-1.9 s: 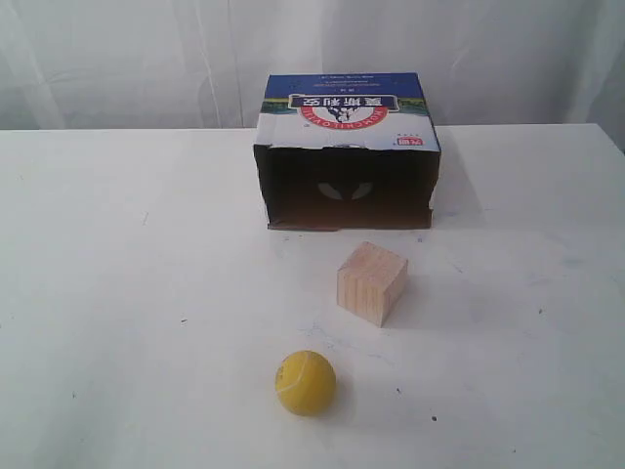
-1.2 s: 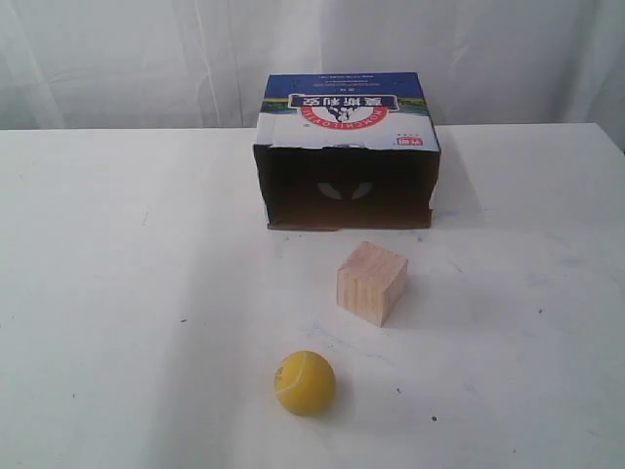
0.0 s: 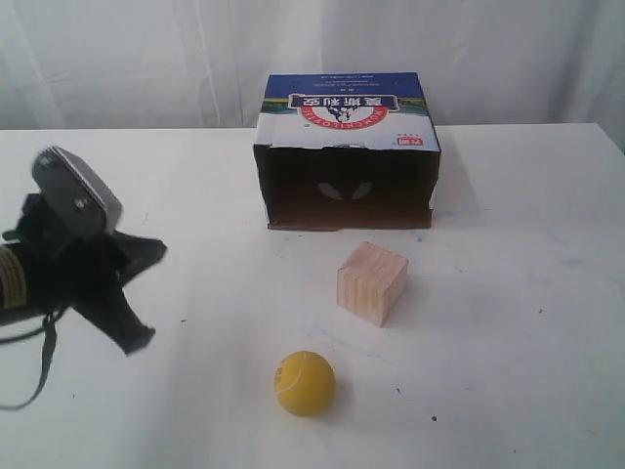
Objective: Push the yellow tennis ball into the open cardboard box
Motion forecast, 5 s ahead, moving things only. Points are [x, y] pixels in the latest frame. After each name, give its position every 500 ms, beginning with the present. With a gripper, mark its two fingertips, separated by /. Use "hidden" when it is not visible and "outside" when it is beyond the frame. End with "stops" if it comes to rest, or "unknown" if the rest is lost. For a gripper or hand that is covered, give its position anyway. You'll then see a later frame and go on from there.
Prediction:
yellow tennis ball: [306, 383] [306, 383] [303, 369] [301, 354] [299, 340] [294, 324] [289, 308] [283, 298] [278, 293] [273, 284] [268, 276]
robot's left gripper: [159, 249]/[161, 251] [251, 270]/[253, 272] [317, 383]/[319, 386] [312, 356]/[314, 359] [297, 298]/[300, 301] [303, 278]/[306, 280] [279, 268]/[282, 269] [282, 221]/[284, 222] [289, 288]/[292, 290] [285, 255]/[288, 257] [265, 247]/[268, 249]

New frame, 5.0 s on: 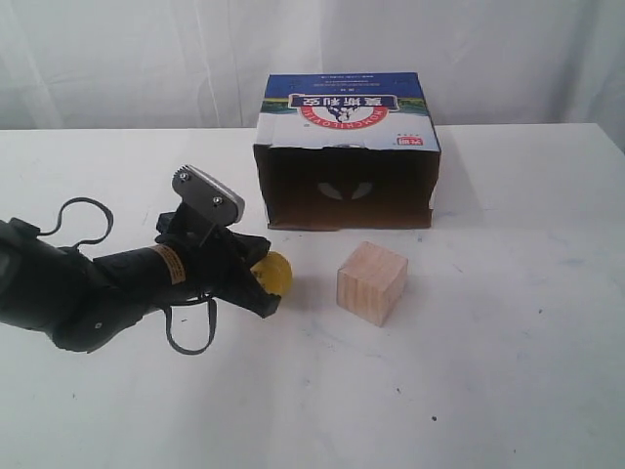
yellow tennis ball: [268, 276] [249, 266] [238, 251] [247, 232] [254, 224] [282, 234] [286, 234] [292, 228] [295, 225] [298, 218] [316, 180]
robot's left gripper: [265, 247]/[268, 249] [222, 192]/[225, 193] [213, 279]/[216, 281] [210, 220]/[213, 221] [245, 211]/[247, 212] [282, 225]/[284, 226] [290, 225]/[292, 226] [295, 202]/[296, 204] [280, 286]/[281, 287] [295, 264]/[297, 265] [313, 224]/[314, 225]

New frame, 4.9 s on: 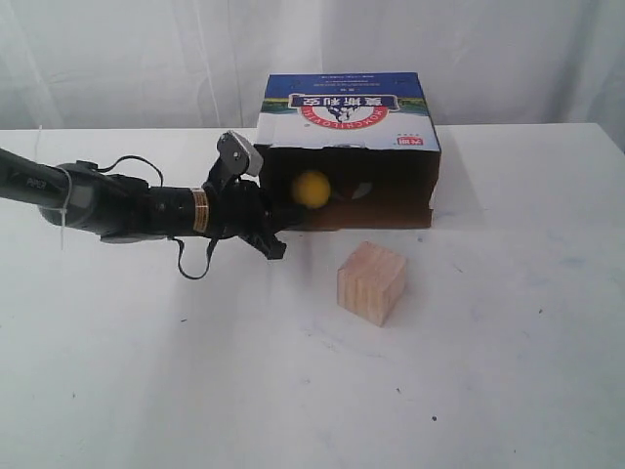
yellow tennis ball: [311, 190] [336, 143] [345, 155] [344, 165] [337, 167] [334, 154] [331, 143] [312, 155] [304, 160] [308, 159] [316, 151]
robot's left gripper: [312, 216]/[313, 218] [306, 262]/[307, 263] [230, 237]/[232, 239] [100, 232]/[104, 234] [34, 278]/[38, 279] outside outside outside outside outside outside

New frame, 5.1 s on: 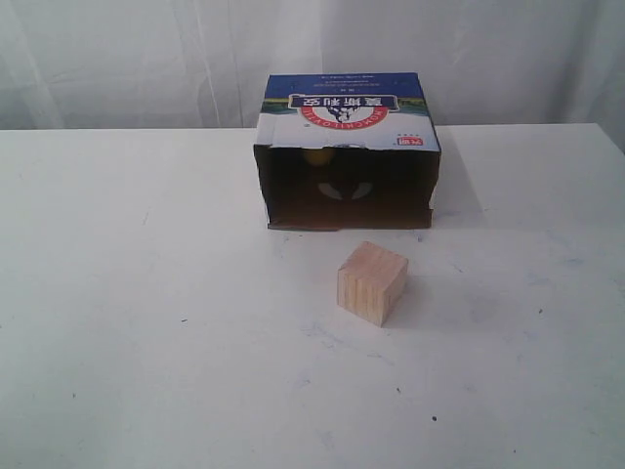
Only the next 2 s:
yellow tennis ball: [317, 149] [319, 142] [315, 143] [308, 142] [300, 141]

